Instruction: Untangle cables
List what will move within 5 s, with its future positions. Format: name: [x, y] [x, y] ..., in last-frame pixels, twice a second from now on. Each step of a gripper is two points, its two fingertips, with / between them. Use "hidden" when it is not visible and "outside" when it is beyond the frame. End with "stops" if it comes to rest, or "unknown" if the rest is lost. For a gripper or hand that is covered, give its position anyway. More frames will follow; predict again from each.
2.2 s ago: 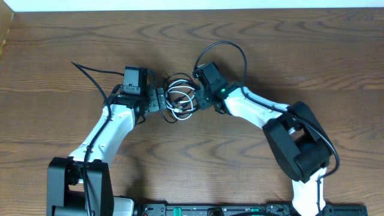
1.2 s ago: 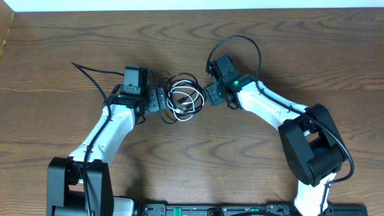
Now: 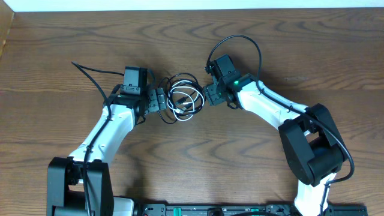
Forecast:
robot's left gripper: [134, 103]/[161, 99] [135, 96]/[161, 91] [145, 89]/[170, 85] [152, 94]/[160, 90] [146, 108]/[147, 107] [148, 111]/[150, 110] [150, 109]/[154, 107] [173, 96]/[174, 95] [175, 91]/[176, 91] stops
robot's right gripper: [208, 94]/[225, 87] [208, 87]/[225, 79] [203, 84]/[221, 76] [194, 84]/[208, 75] [198, 96]/[198, 96] [198, 93]/[201, 91] [189, 97]/[196, 92] [182, 103]/[188, 98] [178, 109]/[182, 102] [173, 109]/[179, 105] [176, 107]/[176, 107]

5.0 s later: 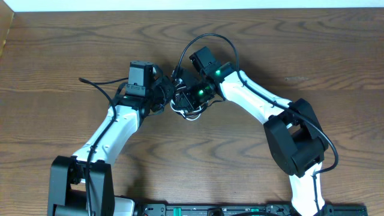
black cable: [187, 97] [188, 95] [187, 91] [187, 91] [187, 91] [187, 91] [188, 90] [192, 88] [195, 85] [190, 91] [187, 92]
white cable: [187, 103] [188, 101] [187, 97] [187, 97] [187, 97] [187, 97] [189, 97] [193, 95] [194, 92] [187, 98] [186, 99]
robot's left gripper: [175, 89]/[175, 88] [167, 93]/[176, 83] [167, 98]/[175, 91] [173, 91]/[177, 88] [172, 93]/[177, 90] [172, 92]/[174, 91] [173, 93]/[174, 92] [168, 87]/[169, 86] [154, 84]/[155, 84] [134, 91]/[135, 91] [150, 83]/[150, 82]
robot's right gripper: [176, 107]/[176, 107] [188, 99]/[188, 99] [199, 96]/[199, 96] [199, 97]/[199, 97] [199, 97]/[199, 97] [200, 97]/[200, 97] [200, 97]/[200, 97] [208, 92]/[208, 92] [214, 90]/[214, 90] [228, 84]/[228, 84] [213, 81]/[217, 78]

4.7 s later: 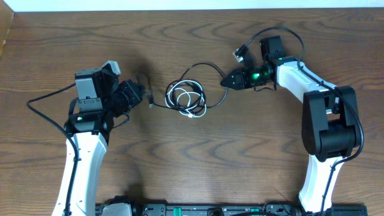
white cable: [186, 98] [185, 99] [182, 100] [179, 101] [177, 104] [177, 106] [178, 106] [180, 106] [182, 106] [182, 104] [181, 100]
robot's left gripper: [143, 87]/[143, 86] [150, 78]/[150, 77] [148, 67]/[149, 66] [148, 67]/[148, 66] [148, 66]/[148, 66] [144, 65]/[144, 63] [147, 93]/[154, 83] [163, 106]/[173, 96] [161, 114]/[173, 104] [158, 112]/[170, 103] [156, 111]/[169, 102]
robot's right gripper: [221, 83]/[226, 82] [211, 84]/[211, 79] [192, 102]/[194, 95] [178, 112]/[180, 100] [172, 110]/[172, 108] [173, 108]/[173, 108] [176, 95]/[176, 95] [180, 91]/[180, 91] [180, 92]/[180, 92] [176, 94]/[176, 94] [178, 72]/[178, 72]

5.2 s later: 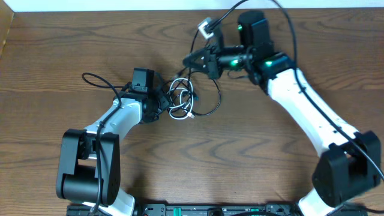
black cable: [192, 88] [192, 76] [195, 75] [199, 78] [194, 83] [190, 86] [190, 86] [188, 85] [187, 85] [185, 86] [182, 90]
white cable: [181, 99] [182, 93] [185, 91] [190, 91] [191, 97] [191, 98] [191, 98] [189, 98] [189, 100] [185, 104] [177, 109]
robot's left gripper: [156, 111]/[169, 102] [155, 111]/[168, 101] [156, 110]/[163, 105] [148, 111]/[154, 106] [147, 111]/[156, 104] [144, 113]/[160, 100] [146, 104]/[163, 91] [153, 104]/[170, 93] [170, 102]/[189, 93] [182, 110]/[199, 102] [163, 114]/[180, 104]
robot's right gripper: [185, 61]/[185, 61] [206, 38]/[206, 38] [231, 24]/[231, 24] [249, 27]/[249, 27] [226, 46]/[226, 46] [208, 58]/[208, 58] [208, 58]/[208, 58] [199, 54]/[199, 54] [196, 57]/[196, 57] [195, 57]/[195, 57] [216, 43]/[216, 43]

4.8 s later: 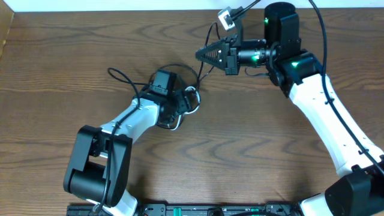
black cable: [182, 87] [181, 95] [185, 102] [194, 103] [193, 102] [195, 102] [197, 103] stops
white cable: [181, 107] [171, 111] [166, 109] [167, 102] [166, 100] [170, 101] [173, 101] [173, 103] [172, 108] stops
robot's left gripper: [173, 113]/[189, 105] [161, 114]/[177, 104] [173, 108]/[174, 108] [169, 98]/[170, 97] [171, 97]/[171, 97] [177, 98]/[178, 98] [179, 98]/[180, 98] [176, 98]/[178, 97] [161, 99]/[172, 94] [163, 100]/[174, 95] [167, 102]/[178, 97]
robot's right gripper: [199, 54]/[199, 54] [246, 29]/[246, 29] [245, 39]/[245, 39] [222, 59]/[229, 58] [200, 82]/[207, 79] [188, 85]/[190, 83] [181, 93]/[184, 91] [182, 96]/[182, 96] [181, 98]/[181, 98] [184, 97]/[187, 96] [183, 101]/[187, 99]

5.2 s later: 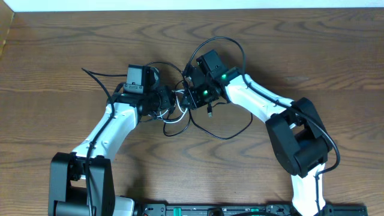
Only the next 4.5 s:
white cable: [172, 108] [170, 109] [169, 109] [169, 109] [169, 109] [168, 110] [167, 109] [164, 107] stops
robot's left gripper: [164, 101]/[175, 97] [164, 99]/[176, 94] [167, 97]/[180, 91] [167, 98]/[177, 94] [166, 99]/[175, 94] [165, 99]/[173, 94] [160, 101]/[169, 95] [144, 111]/[164, 96] stops
robot's right gripper: [181, 104]/[187, 102] [185, 105]/[185, 105] [185, 105]/[185, 105] [185, 105]/[185, 105] [185, 105]/[185, 105] [185, 105]/[185, 105] [180, 106]/[180, 106] [182, 84]/[182, 84] [183, 79]/[183, 79] [184, 77]/[184, 77]

